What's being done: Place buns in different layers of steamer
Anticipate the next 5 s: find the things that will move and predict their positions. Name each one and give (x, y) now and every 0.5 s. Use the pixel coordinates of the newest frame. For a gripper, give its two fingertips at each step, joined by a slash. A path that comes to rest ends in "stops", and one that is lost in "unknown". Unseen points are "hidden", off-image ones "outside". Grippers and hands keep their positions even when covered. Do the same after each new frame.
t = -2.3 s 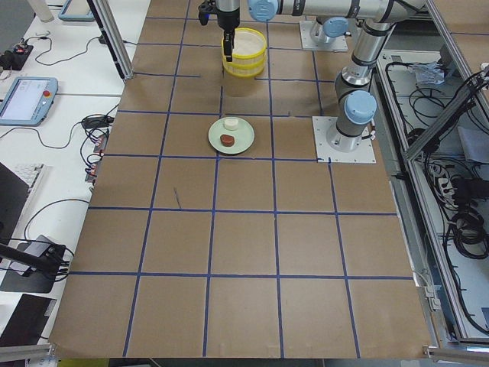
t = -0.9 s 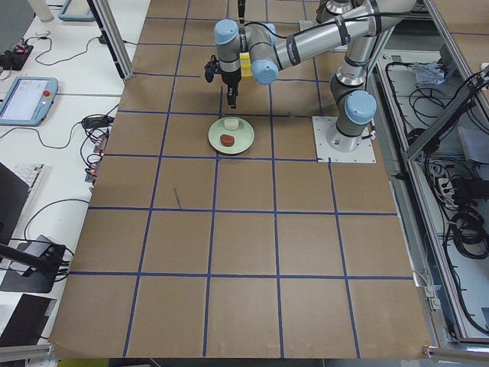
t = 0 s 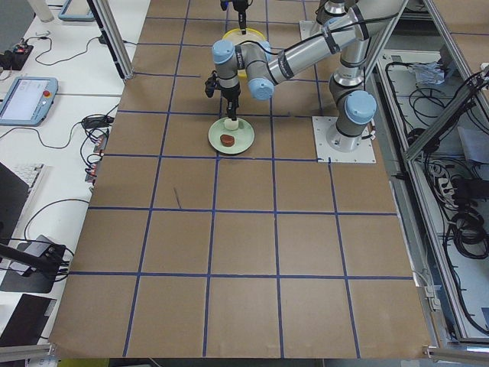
white bun: (231, 124) (231, 124) (231, 124) (231, 124) (231, 124) (224, 105) (222, 80) (235, 55) hidden hidden hidden
yellow steamer lid: (244, 42) (243, 40) (241, 35) (238, 26) (235, 16) (238, 8) (241, 1) hidden hidden (245, 4) (242, 19)
yellow steamer layer: (244, 50) (243, 49) (241, 44) (238, 35) (235, 26) (238, 15) (241, 7) hidden (244, 5) (245, 12) (242, 28)
left gripper: (233, 122)/(232, 116) (233, 125)/(232, 119) (234, 128)/(232, 121) (235, 127)/(231, 121) (235, 127)/(231, 122) (229, 107)/(226, 102) (227, 81)/(224, 77) (238, 55)/(236, 51) (237, 63)/(235, 58) (225, 78)/(223, 73) (216, 110)/(215, 105)
right gripper: (244, 33)/(243, 28) (243, 31)/(242, 27) (242, 27)/(242, 23) (240, 18)/(239, 14) (238, 9)/(237, 5) outside outside outside outside outside (244, 11)/(243, 8)

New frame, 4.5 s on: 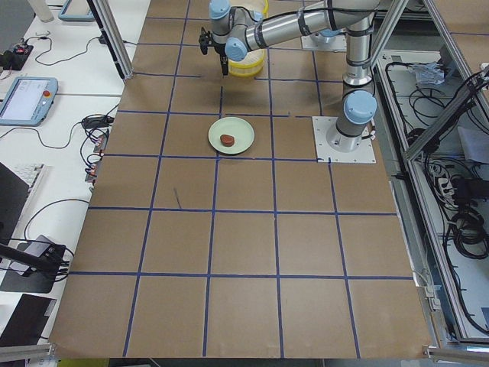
brown bun: (227, 140) (227, 140) (227, 140) (227, 140) (227, 140) (228, 139) (228, 128) (228, 125) (228, 121) (228, 118) (227, 104)
yellow steamer lid: (245, 3) (243, 18) (243, 26) (243, 32) (244, 37) (244, 37) (244, 37) (244, 38) (244, 40) (244, 41) hidden
yellow steamer layer: (245, 11) (243, 27) (243, 36) (243, 42) (244, 47) stops
left gripper: (225, 76)/(224, 71) (216, 108)/(216, 103) (217, 123)/(219, 118) (221, 135)/(223, 129) (224, 143)/(227, 137) (225, 141)/(227, 136) (225, 130)/(227, 124) (226, 126)/(227, 121) (226, 123)/(227, 118) (226, 119)/(228, 114) (224, 105)/(226, 100)
right gripper: outside (244, 11)/(243, 8) (244, 17)/(243, 13) (245, 24)/(244, 20) (245, 29)/(244, 25) (245, 29)/(244, 25) (245, 29)/(244, 25) (244, 30)/(244, 26) (244, 31)/(244, 27) (244, 32)/(244, 28) (241, 24)/(240, 20)

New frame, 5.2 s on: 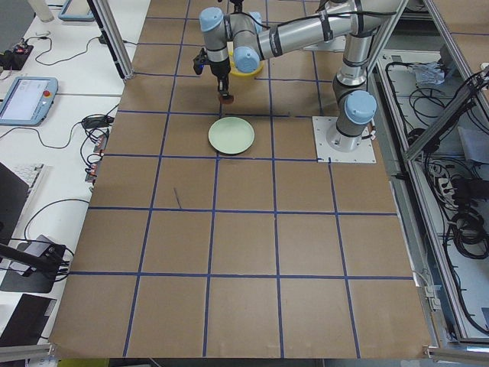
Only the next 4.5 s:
brown bun: (226, 99) (237, 57) (240, 50) stops
left gripper: (224, 100)/(225, 95) (236, 58)/(237, 53) (240, 50)/(241, 45) (244, 48)/(243, 42) (241, 51)/(241, 46) (238, 56)/(237, 50) (234, 60)/(233, 54) stops

